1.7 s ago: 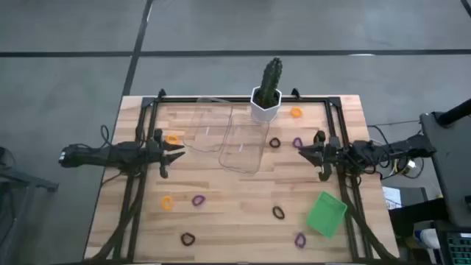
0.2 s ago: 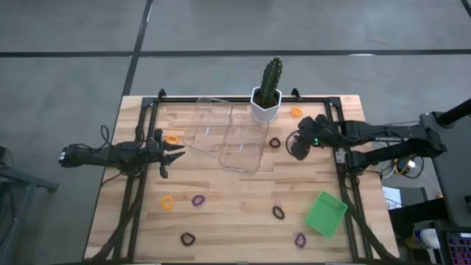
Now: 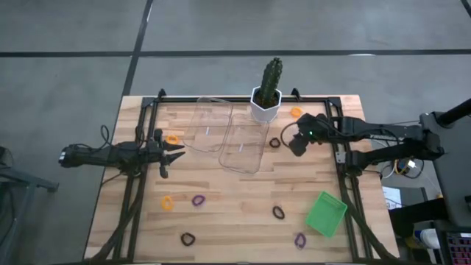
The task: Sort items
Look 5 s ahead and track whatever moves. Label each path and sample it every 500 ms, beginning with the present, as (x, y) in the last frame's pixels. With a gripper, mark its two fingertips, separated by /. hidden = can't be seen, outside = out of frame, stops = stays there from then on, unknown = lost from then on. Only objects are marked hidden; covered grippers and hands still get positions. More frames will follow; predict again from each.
purple hair tie: hidden hidden hidden (297, 143) (298, 144) (300, 145) (303, 147) (305, 167) (324, 196) hidden hidden
robot's right gripper: (293, 136)/(298, 132) (295, 139)/(302, 135) (298, 144)/(305, 140) (296, 143)/(303, 140) (299, 146)/(306, 144) (303, 147)/(305, 146) (306, 146)/(306, 146) (302, 165)/(302, 165) (327, 199)/(327, 199) (341, 210)/(341, 210) (331, 206)/(332, 205)

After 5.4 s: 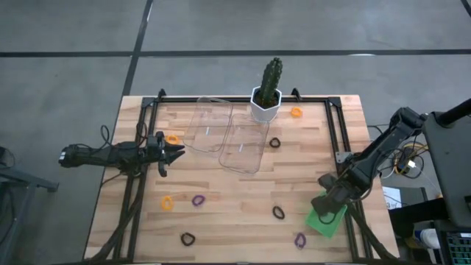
robot's left gripper: (185, 149)/(186, 153) (185, 149)/(186, 153) (185, 148)/(186, 152) (185, 146)/(185, 149) (187, 142)/(187, 147) (187, 171)/(189, 175) (187, 193)/(189, 197) (188, 195)/(191, 198) (195, 195)/(198, 198) stops
robot's right gripper: (326, 209)/(332, 207) (290, 187)/(293, 182) (301, 155)/(303, 151) (302, 158)/(303, 155) stops

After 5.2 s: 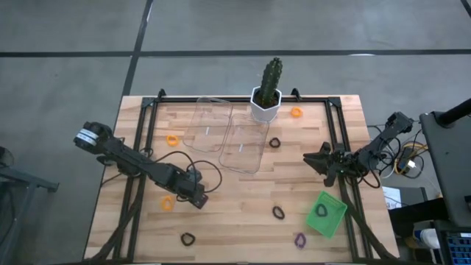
purple hair tie: hidden hidden hidden hidden hidden hidden (232, 173) (250, 156) (259, 150) (263, 148) (266, 147)
robot's left gripper: (194, 195)/(197, 197) (194, 195)/(197, 198) (192, 198)/(196, 200) (189, 197)/(192, 198) (192, 196)/(192, 196) (207, 191)/(207, 191) (231, 167)/(231, 167) (246, 149)/(246, 149) (256, 142)/(256, 142) (258, 141)/(258, 141) (262, 141)/(262, 141)
robot's right gripper: (303, 159)/(303, 156) (303, 159)/(303, 156) (303, 159)/(303, 156) (303, 159)/(303, 156) (303, 159)/(303, 156) (303, 160)/(303, 156) (305, 160)/(304, 156) (290, 164)/(293, 154) (273, 157)/(280, 147) (269, 155)/(276, 145) (267, 152)/(273, 143)

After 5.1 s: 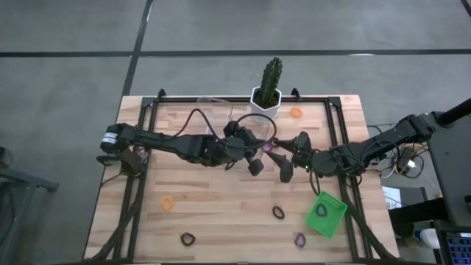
purple hair tie: (267, 147) (268, 146) (268, 146) (268, 146) (268, 146) (269, 146) (272, 149) (288, 166) hidden hidden hidden
robot's left gripper: (262, 141)/(262, 141) (263, 141)/(263, 141) (263, 140)/(263, 141) (263, 140)/(263, 141) (263, 140)/(264, 142) (262, 140)/(263, 142) (256, 134)/(259, 140) (233, 129)/(236, 135) (217, 134)/(221, 140) (214, 139)/(218, 144) (213, 140)/(217, 145)
robot's right gripper: (267, 152)/(273, 142) (269, 146)/(271, 142) (270, 144)/(270, 144) (270, 144)/(270, 144) (270, 144)/(270, 144) (270, 145)/(270, 144) (274, 144)/(274, 144) (288, 162)/(288, 162) (308, 190)/(309, 190) (322, 209)/(323, 208) (327, 221)/(328, 221)

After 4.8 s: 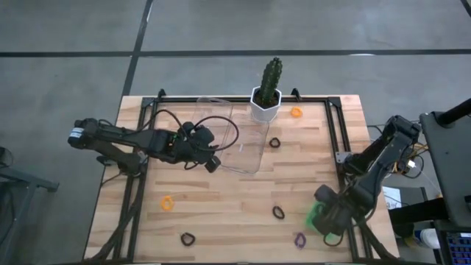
robot's right gripper: (327, 217)/(328, 216) (327, 221)/(327, 220) (325, 221)/(329, 218) (314, 223)/(317, 218) (299, 225)/(299, 222) (299, 235)/(300, 231) (301, 242)/(303, 234) (308, 241)/(306, 231) (302, 239)/(298, 230) (300, 239)/(295, 230) (299, 240)/(294, 232)

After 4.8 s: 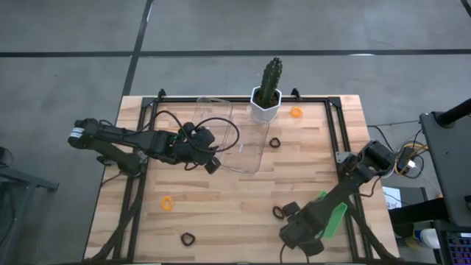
robot's left gripper: (214, 140)/(218, 146) (214, 141)/(217, 146) (212, 144)/(215, 149) (212, 143)/(216, 149) (218, 146)/(221, 153) (198, 138)/(200, 144) stops
robot's right gripper: (300, 240)/(295, 231) (299, 241)/(294, 232) (294, 236)/(292, 232) (293, 235)/(293, 234) (292, 227)/(292, 226) (324, 213)/(324, 213) (329, 215)/(329, 215) (329, 219)/(329, 219) (329, 222)/(330, 216) (303, 215)/(305, 210) (294, 162)/(297, 159)

